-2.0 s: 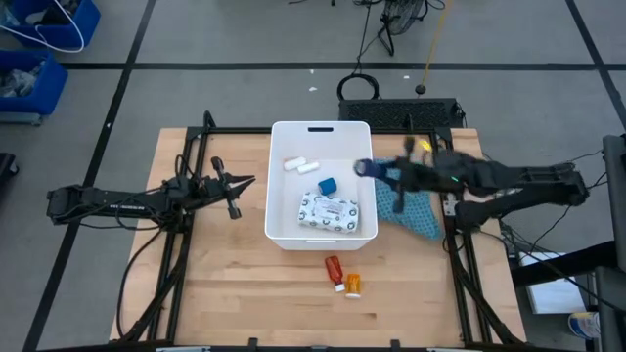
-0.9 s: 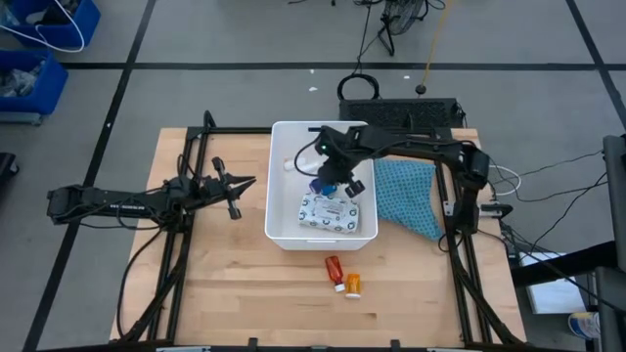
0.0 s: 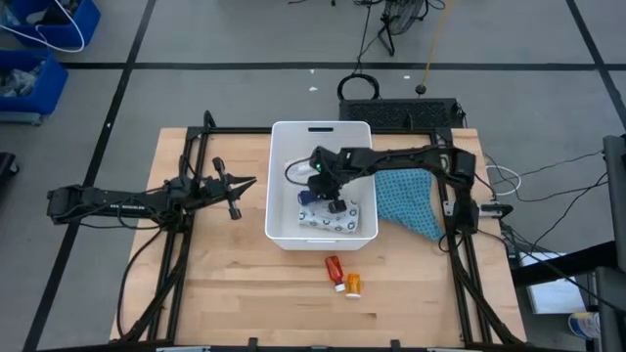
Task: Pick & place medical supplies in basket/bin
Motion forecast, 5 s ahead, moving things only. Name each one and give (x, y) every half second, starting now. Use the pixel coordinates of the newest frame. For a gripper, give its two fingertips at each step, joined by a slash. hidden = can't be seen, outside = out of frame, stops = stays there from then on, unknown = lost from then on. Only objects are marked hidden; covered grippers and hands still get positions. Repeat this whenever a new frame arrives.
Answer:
dark blue bottle: (310, 196) (305, 197) (307, 196) (306, 180) (312, 173) stops
robot's left gripper: (256, 178)/(257, 180) (256, 178)/(257, 180) (256, 178)/(257, 180) (256, 178)/(257, 181) (256, 179)/(257, 181) (256, 179)/(257, 181) (257, 180)/(258, 183) (257, 180)/(258, 182) (261, 182)/(261, 184) (291, 219)/(291, 222) (328, 280)/(327, 282)
robot's right gripper: (317, 197)/(316, 194) (312, 195)/(312, 192) (314, 198)/(312, 187) (316, 177)/(314, 165) (359, 186)/(359, 185) (386, 200)/(386, 200) (391, 205)/(391, 205) stops

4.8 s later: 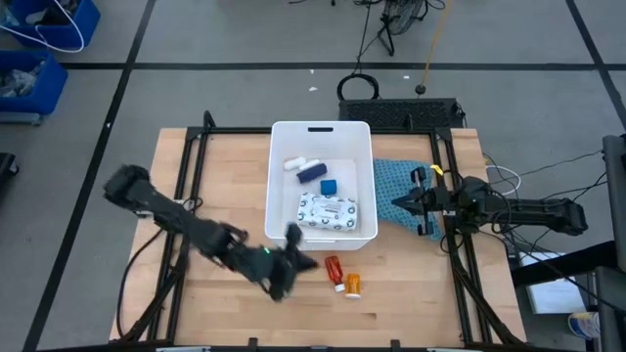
red bottle with white cap: (335, 273) (335, 273) (335, 273) (335, 273) hidden hidden hidden hidden (312, 266) (273, 208) (259, 186)
robot's left gripper: (318, 261)/(318, 263) (340, 294)/(338, 296) (346, 280)/(344, 281) (344, 264)/(328, 273) (344, 265)/(326, 269) (339, 275)/(322, 278) (333, 279)/(324, 281) (328, 280)/(321, 282) (322, 262)/(316, 269) (283, 197)/(281, 207) (267, 176)/(266, 186)

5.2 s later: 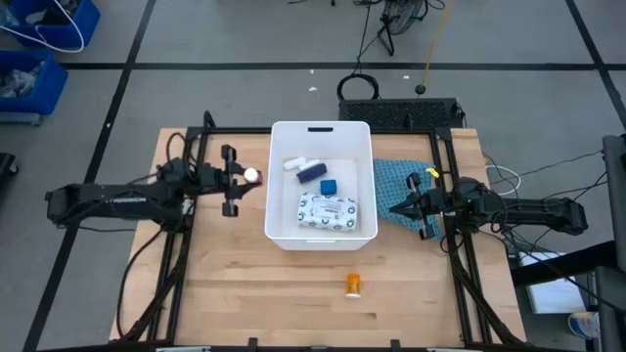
red bottle with white cap: (253, 177) (248, 173) (262, 148) (319, 148) (343, 157) (333, 171) (316, 184) (309, 190) stops
robot's left gripper: (262, 174)/(262, 183) (255, 169)/(256, 177) (267, 144)/(269, 153) (327, 143)/(326, 152) (350, 158)/(348, 165) (333, 170)/(331, 175) (314, 185)/(311, 191) (308, 188)/(306, 194) (305, 188)/(302, 194) (312, 173)/(305, 189) (314, 146)/(309, 161)

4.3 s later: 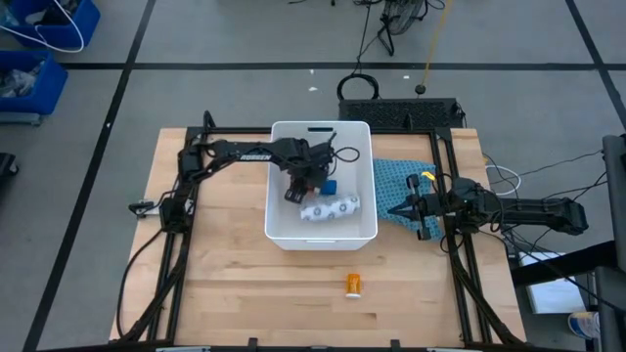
robot's left gripper: (307, 180)/(303, 190) (320, 158)/(311, 177) (299, 141)/(299, 142) (286, 146)/(286, 146) (256, 164)/(256, 164) (254, 173)/(254, 173) (254, 174)/(254, 174) (253, 173)/(253, 174) (253, 172)/(254, 174) (253, 173)/(254, 175) (255, 179)/(256, 180)
robot's right gripper: (389, 211)/(389, 211) (389, 211)/(389, 211) (389, 211)/(389, 211) (389, 211)/(389, 211) (388, 211)/(388, 211) (389, 210)/(389, 210) (390, 211)/(390, 211) (384, 221)/(384, 221) (358, 258)/(358, 258) (360, 278)/(353, 272) (364, 283)/(346, 276)

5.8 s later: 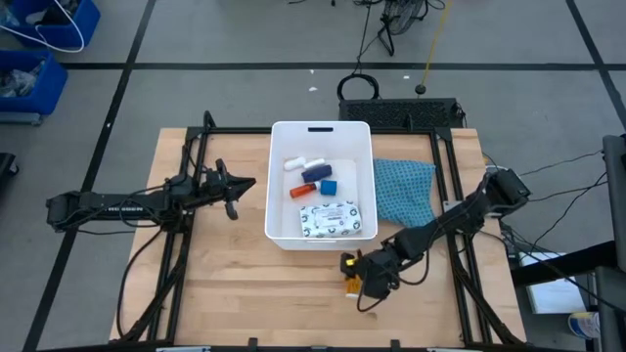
orange pill bottle with white cap: (353, 286) (352, 286) (350, 287) (349, 289) (360, 275) (384, 234) (393, 197) (392, 176) (369, 159) (330, 143) (326, 165)
robot's right gripper: (363, 286)/(345, 279) (360, 284)/(342, 280) (358, 284)/(343, 281) (356, 288)/(346, 284) (360, 284)/(351, 275) (392, 248)/(384, 235) (393, 199)/(393, 186) (392, 191)/(392, 179) (368, 161)/(369, 148) (335, 150)/(334, 139) (338, 167)/(335, 158)

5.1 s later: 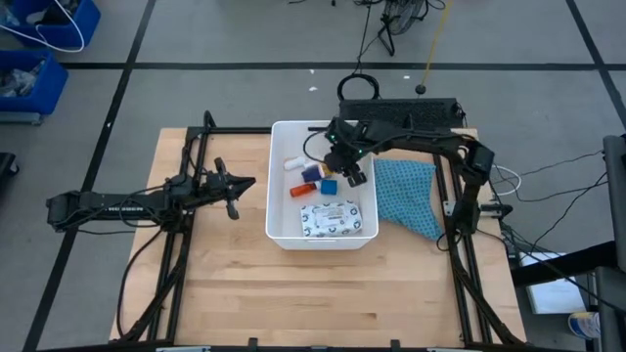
orange pill bottle with white cap: (327, 169) (330, 178) hidden hidden (343, 178) stops
robot's left gripper: (255, 179)/(256, 181) (256, 180)/(256, 182) (256, 180)/(256, 182) (256, 180)/(256, 182) (256, 180)/(256, 182) (256, 181)/(257, 183) (255, 189)/(255, 190) (253, 192)/(253, 192) (249, 200)/(249, 200) (237, 200)/(237, 200) (243, 204)/(243, 204)
robot's right gripper: (338, 170)/(334, 161) (340, 181)/(336, 173) (340, 185)/(336, 177) (336, 183)/(331, 168) (341, 167)/(338, 158) (385, 182)/(385, 182) (402, 197)/(402, 197) (397, 205)/(397, 205) stops

